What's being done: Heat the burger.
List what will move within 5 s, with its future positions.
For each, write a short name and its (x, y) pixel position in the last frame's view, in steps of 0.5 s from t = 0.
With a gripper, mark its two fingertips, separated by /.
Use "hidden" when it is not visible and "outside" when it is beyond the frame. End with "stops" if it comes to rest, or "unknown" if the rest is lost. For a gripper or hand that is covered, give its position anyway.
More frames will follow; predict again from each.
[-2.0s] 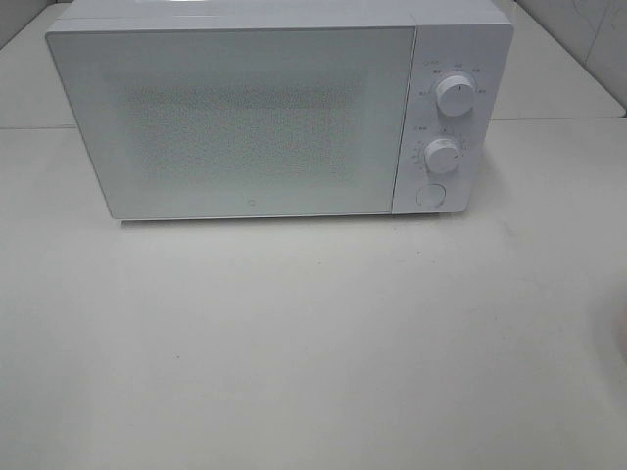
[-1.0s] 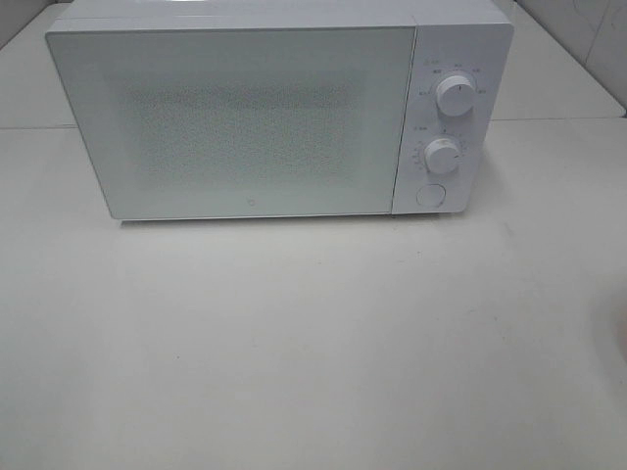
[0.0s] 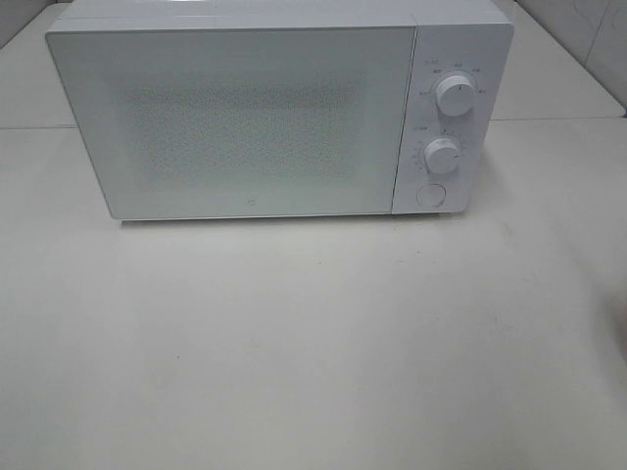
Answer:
black robot gripper: outside (602, 70)/(609, 49) (556, 99)/(561, 78) (520, 124)/(525, 106) (458, 159)/(463, 146) (425, 183)/(432, 175) (436, 171)/(442, 160) (458, 189)/(459, 180) (449, 213)/(450, 205) (440, 225)/(441, 217) (434, 231)/(435, 223)

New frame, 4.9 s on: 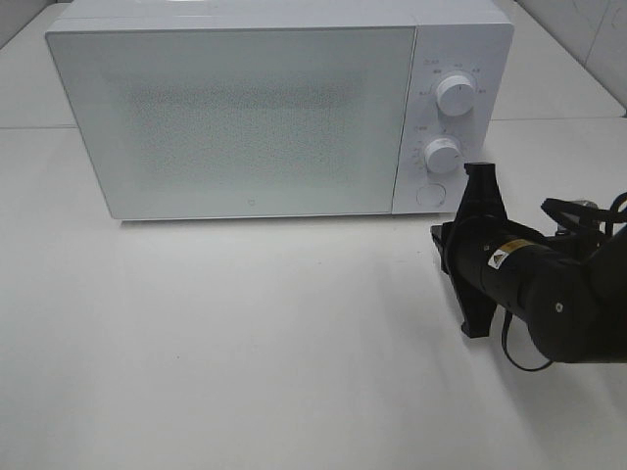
white microwave door: (245, 124) (245, 124) (245, 124) (243, 130) (241, 139) (238, 149) (205, 179) (172, 208) (154, 224) stops
black robot gripper: (433, 235)/(434, 227) (436, 215)/(437, 208) (432, 203)/(433, 197) (428, 200)/(429, 193) (425, 200)/(426, 193) (423, 199)/(424, 192) (423, 199)/(424, 192) (423, 199)/(424, 192) (425, 196)/(426, 189) (428, 190)/(429, 183) (440, 205)/(443, 198)

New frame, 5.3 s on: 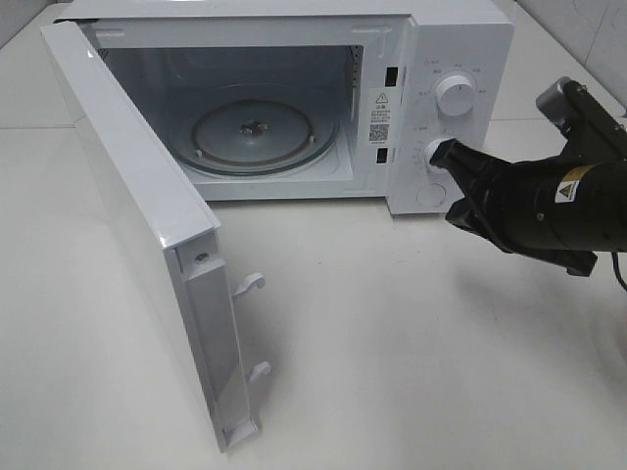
black robot gripper: (450, 217)/(454, 211) (470, 266)/(476, 261) (542, 330)/(551, 325) (584, 354)/(609, 351) (592, 361)/(617, 349) (600, 367)/(624, 348) (599, 375)/(625, 351) (593, 386)/(625, 357) (622, 387)/(625, 368) (624, 380)/(625, 362) (625, 373)/(625, 356)

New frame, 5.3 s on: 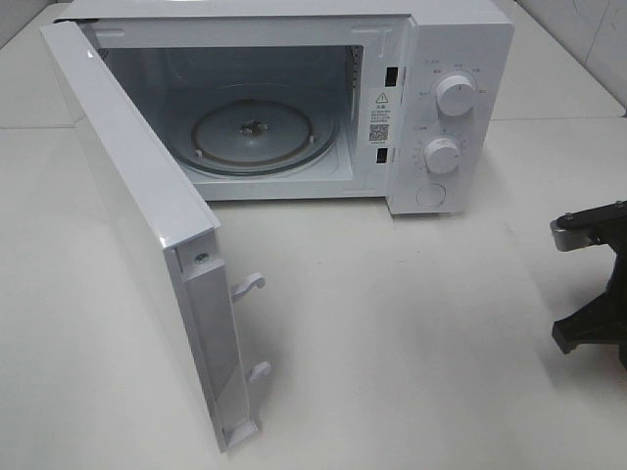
pink plate: hidden hidden hidden hidden hidden (625, 286) (614, 284) (584, 273) (546, 254) (502, 242) (448, 239)
burger with lettuce: hidden hidden hidden hidden hidden hidden hidden hidden (602, 236) (555, 219) (497, 211)
black robot gripper: (625, 369)/(625, 352) (625, 370)/(625, 352) (625, 367)/(625, 349) (625, 358)/(625, 341) (625, 358)/(625, 341) (625, 359)/(625, 341) (625, 355)/(625, 337) (609, 341)/(611, 323) (576, 320)/(578, 302) (543, 305)/(545, 287) (503, 298)/(506, 280)

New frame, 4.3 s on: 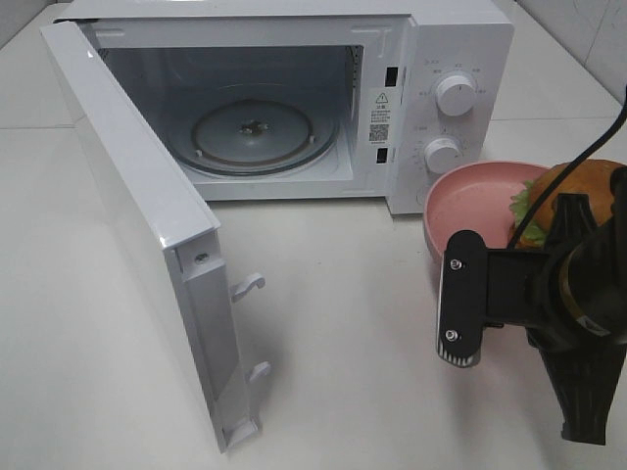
pink plate: (524, 243) (468, 240) (417, 238) (365, 236) (328, 222) (333, 224) (288, 201) (277, 177) (255, 152) (246, 145) (240, 139)
burger with lettuce: (579, 221) (519, 214) (464, 207) (409, 199) (371, 182) (376, 185) (331, 164) (319, 143) (299, 118) (285, 112) (276, 107)
black robot gripper: (558, 307)/(560, 290) (519, 301)/(521, 283) (480, 294)/(482, 277) (440, 287)/(444, 270) (412, 268)/(416, 252) (418, 266)/(422, 250) (368, 236)/(372, 220) (354, 208)/(358, 193) (325, 179)/(329, 164) (310, 171)/(314, 157) (298, 164)/(302, 151)

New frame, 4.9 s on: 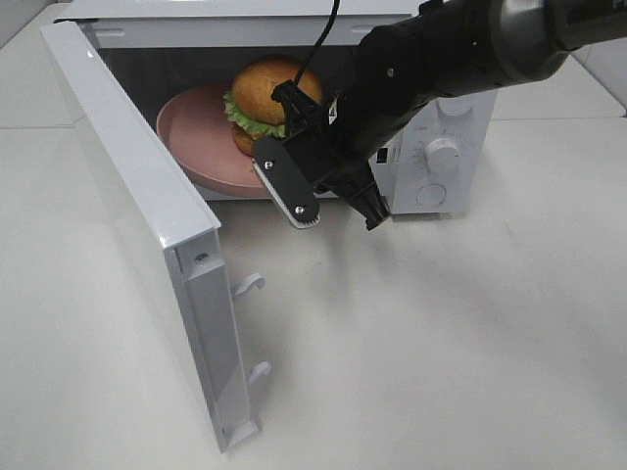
black robot gripper: (299, 165)/(303, 152) (297, 162)/(300, 148) (295, 158)/(298, 145) (298, 164)/(292, 131) (302, 174)/(286, 114) (318, 185)/(309, 123) (334, 197)/(334, 135) (350, 209)/(359, 146) (414, 223)/(416, 165) (483, 239)/(485, 186) (555, 264)/(594, 215)

